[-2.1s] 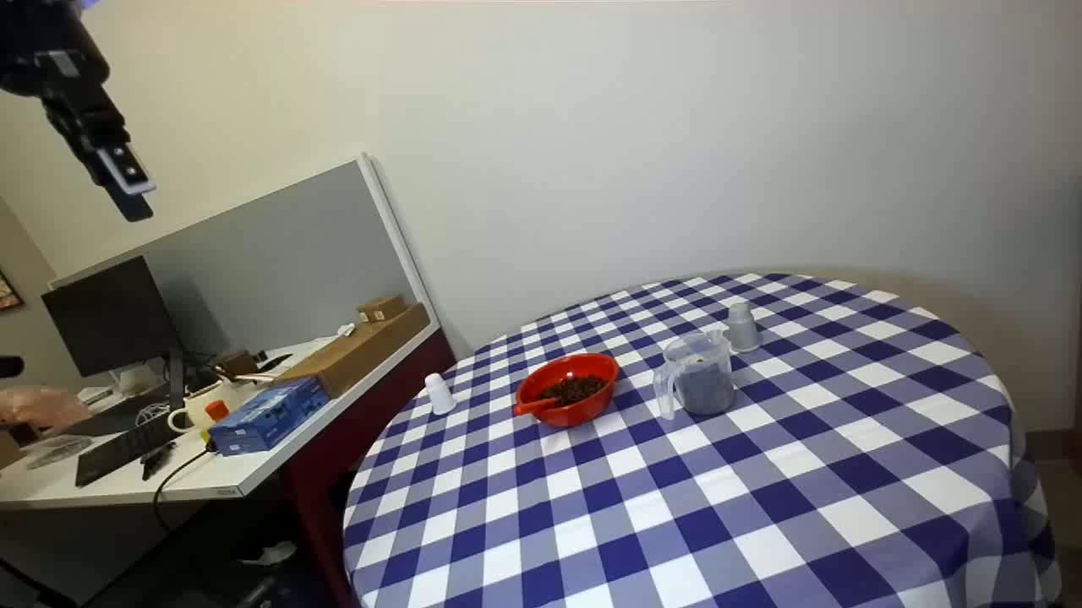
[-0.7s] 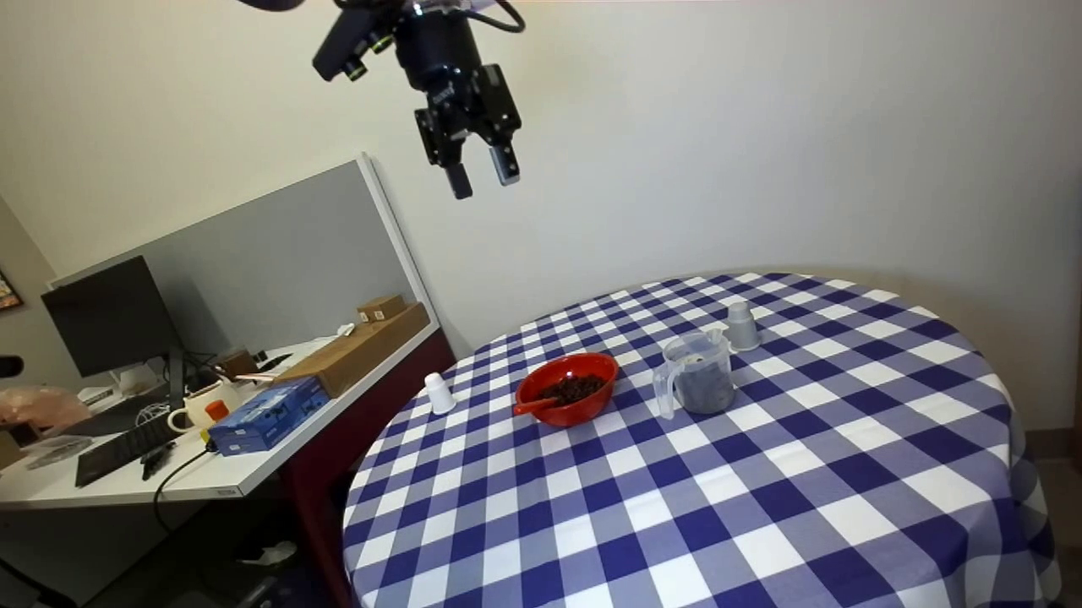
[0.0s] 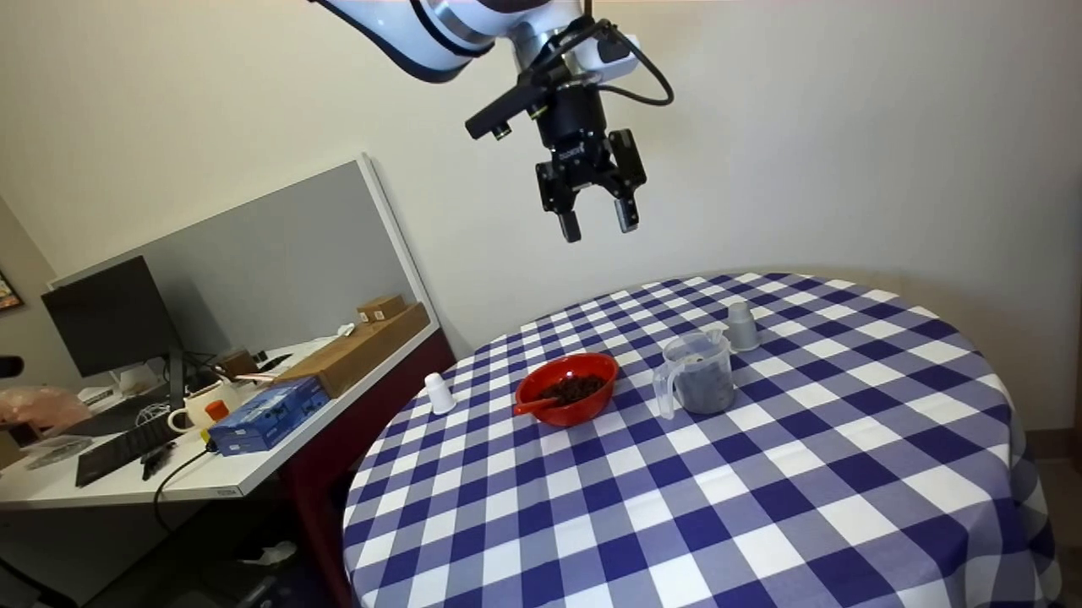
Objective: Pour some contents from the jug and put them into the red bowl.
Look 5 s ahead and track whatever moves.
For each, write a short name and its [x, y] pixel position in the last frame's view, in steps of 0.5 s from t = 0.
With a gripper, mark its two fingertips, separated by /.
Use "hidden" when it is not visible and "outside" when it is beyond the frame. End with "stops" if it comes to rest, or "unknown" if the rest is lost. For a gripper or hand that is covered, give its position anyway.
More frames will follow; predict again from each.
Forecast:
clear plastic jug: [697, 373] [697, 373] [697, 373] [697, 373] [697, 373] [695, 373] [692, 372] [692, 365] [684, 310] [648, 266] [598, 234]
gripper: [632, 234]/[580, 245] [672, 280]/[616, 287] [682, 319]/[624, 321] [689, 356]/[630, 354] [692, 367]/[634, 365] [692, 377]/[643, 374] [675, 382]/[658, 380] [677, 375]/[660, 374] [683, 313]/[664, 318] [661, 239]/[643, 249] [617, 201]/[601, 211]

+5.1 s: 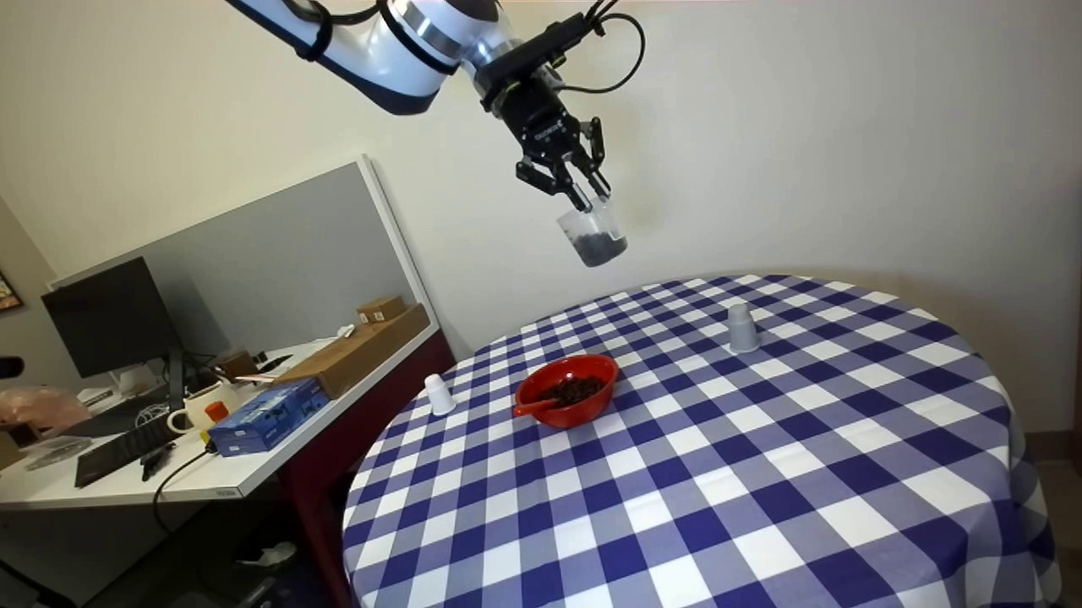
clear plastic jug: [592, 230] [584, 229] [579, 230] [583, 239] [588, 242] [587, 242] [582, 240] [577, 233] [573, 230] stops
gripper: [611, 199]/[595, 209] [593, 182]/[581, 191] [588, 186]/[579, 194] [581, 201]/[575, 208] [578, 195]/[576, 202] [570, 204]/[570, 209] [557, 204]/[560, 208] [546, 199]/[550, 202] [536, 193]/[541, 195] [529, 193]/[535, 193] [525, 196]/[531, 197]

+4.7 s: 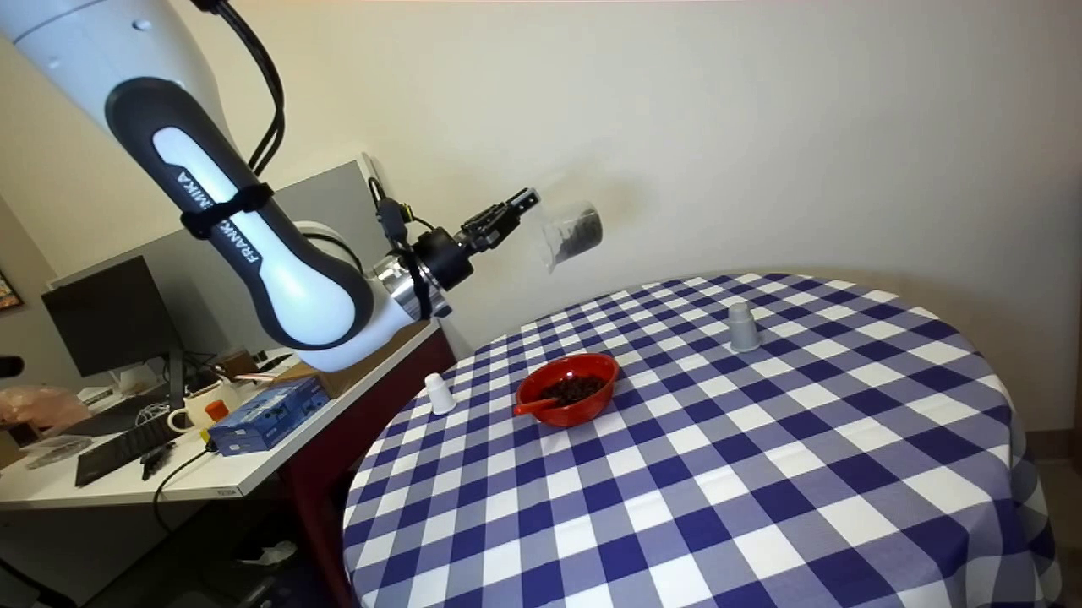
clear plastic jug: [566, 226] [566, 225] [568, 224] [571, 223] [569, 224] [566, 223] [568, 223] [578, 226] [591, 231] [598, 238] [596, 253]
gripper: [528, 195]/[534, 196] [524, 197]/[530, 197] [526, 198]/[533, 198] [527, 197]/[534, 197] [524, 200]/[532, 200] [521, 200]/[529, 199] [522, 199]/[531, 199] [533, 199]/[540, 200] [550, 201]/[556, 205] [563, 202]/[567, 209] [570, 232]/[568, 244]

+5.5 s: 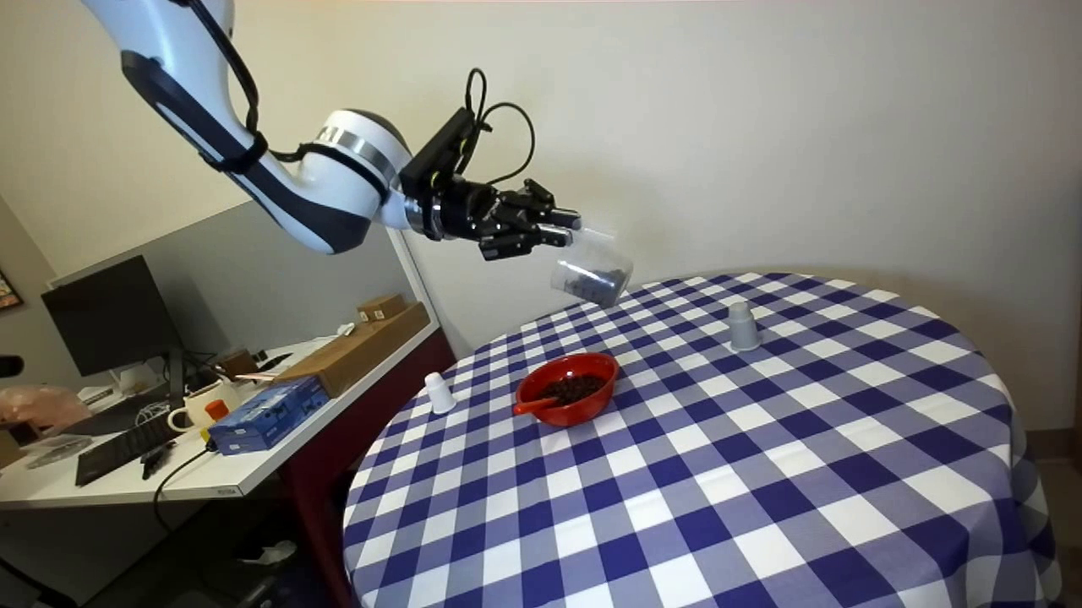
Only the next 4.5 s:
clear plastic jug: [593, 267] [608, 266] [620, 269] [640, 292] [688, 307] [717, 334] [726, 363] [732, 383] stops
gripper: [580, 223]/[572, 237] [609, 208]/[594, 223] [621, 237]/[602, 249] [636, 277]/[616, 283] [679, 302]/[660, 304] [706, 342]/[687, 343] [717, 386]/[698, 385] [733, 390]/[687, 387] [714, 266]/[651, 274] [575, 203]/[525, 218]

